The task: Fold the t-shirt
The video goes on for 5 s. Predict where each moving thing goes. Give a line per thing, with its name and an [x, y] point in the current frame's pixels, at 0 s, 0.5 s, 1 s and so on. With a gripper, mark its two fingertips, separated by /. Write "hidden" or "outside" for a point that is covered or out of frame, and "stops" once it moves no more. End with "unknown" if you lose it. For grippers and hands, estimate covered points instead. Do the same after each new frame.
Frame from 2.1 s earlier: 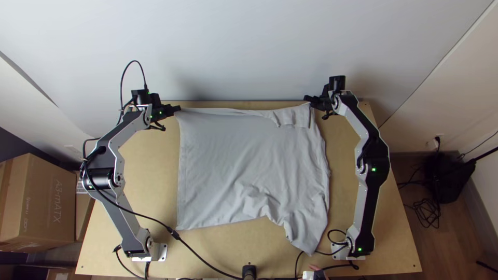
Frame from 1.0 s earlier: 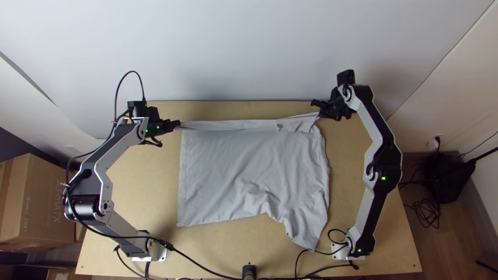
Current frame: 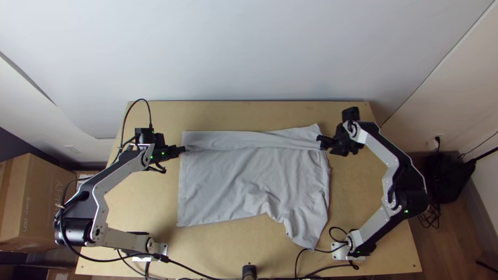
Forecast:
light gray t-shirt: [256, 178] [256, 178] [256, 178] [256, 178] [256, 178] [256, 178] [256, 177] [255, 177] [255, 172] [255, 166] [254, 160]
robot's left gripper: [173, 153]/[189, 149] [161, 151]/[179, 147] [157, 164]/[177, 164] [159, 170]/[178, 171] [163, 185]/[182, 193] [169, 200]/[187, 213] [168, 217]/[184, 232] [172, 217]/[187, 232] [167, 213]/[183, 227] [168, 197]/[185, 210] [169, 166]/[188, 174]
robot's right gripper: [318, 146]/[336, 153] [337, 158]/[357, 166] [325, 206]/[346, 212] [315, 222]/[337, 226] [308, 228]/[328, 229] [307, 226]/[328, 228] [305, 213]/[326, 215] [305, 211]/[326, 213] [318, 204]/[339, 208] [316, 191]/[337, 194] [316, 163]/[336, 167]

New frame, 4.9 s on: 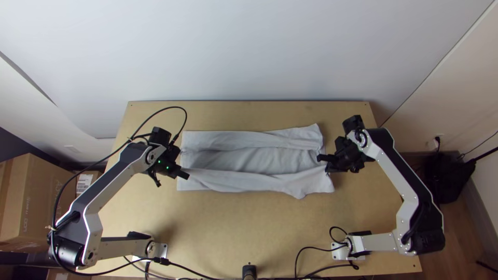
light gray t-shirt: [254, 161] [254, 157] [254, 154] [254, 150] [254, 150] [254, 150] [229, 153] [198, 158] [191, 158] [202, 156] [214, 154]
robot's left gripper: [170, 170]/[188, 179] [168, 149]/[187, 156] [174, 137]/[191, 143] [164, 128]/[180, 126] [167, 144]/[178, 139] [182, 151]/[193, 147] [190, 152]/[204, 150] [132, 163]/[147, 157] [113, 157]/[134, 156] [157, 135]/[179, 144] [186, 124]/[205, 138]
robot's right gripper: [315, 169]/[336, 173] [314, 140]/[333, 144] [309, 126]/[327, 129] [330, 100]/[348, 110] [343, 90]/[348, 108] [352, 88]/[355, 105] [359, 86]/[363, 104] [349, 112]/[365, 123] [344, 122]/[363, 132] [345, 127]/[364, 136] [345, 133]/[364, 142]

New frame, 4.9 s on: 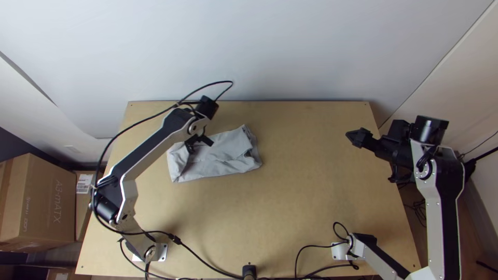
light gray t-shirt: [213, 155] [218, 153] [219, 154] [219, 154] [219, 154] [219, 154] [219, 154] [219, 154] [242, 147] [294, 133] [338, 126]
robot's left gripper: [180, 123]/[200, 137] [213, 130]/[229, 146] [244, 142]/[258, 158] [229, 114]/[252, 126] [159, 96]/[188, 98] [115, 99]/[145, 94] [109, 100]/[139, 95] [105, 100]/[136, 95] [102, 99]/[132, 95] [100, 98]/[131, 94] [95, 99]/[126, 94]
robot's right gripper: [346, 131]/[364, 140] [342, 140]/[361, 148] [337, 151]/[355, 159] [304, 158]/[320, 164] [251, 136]/[268, 138] [236, 140]/[254, 138] [241, 143]/[259, 144] [237, 147]/[251, 151] [251, 144]/[264, 149] [320, 124]/[330, 133] [361, 128]/[370, 140]

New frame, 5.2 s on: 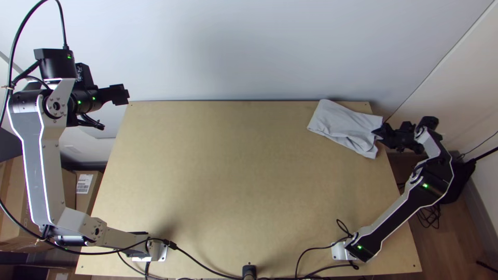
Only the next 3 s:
robot's left gripper: [95, 99]/[126, 94] [78, 86]/[112, 80] [40, 115]/[77, 105] [50, 170]/[88, 162] [95, 172]/[124, 166] [122, 175]/[147, 171] [125, 176]/[149, 172]
robot's right gripper: [371, 128]/[380, 140] [440, 83]/[466, 92] [480, 54]/outside [463, 170]/outside [424, 162]/[459, 174] [380, 160]/[407, 170] [353, 166]/[378, 172]

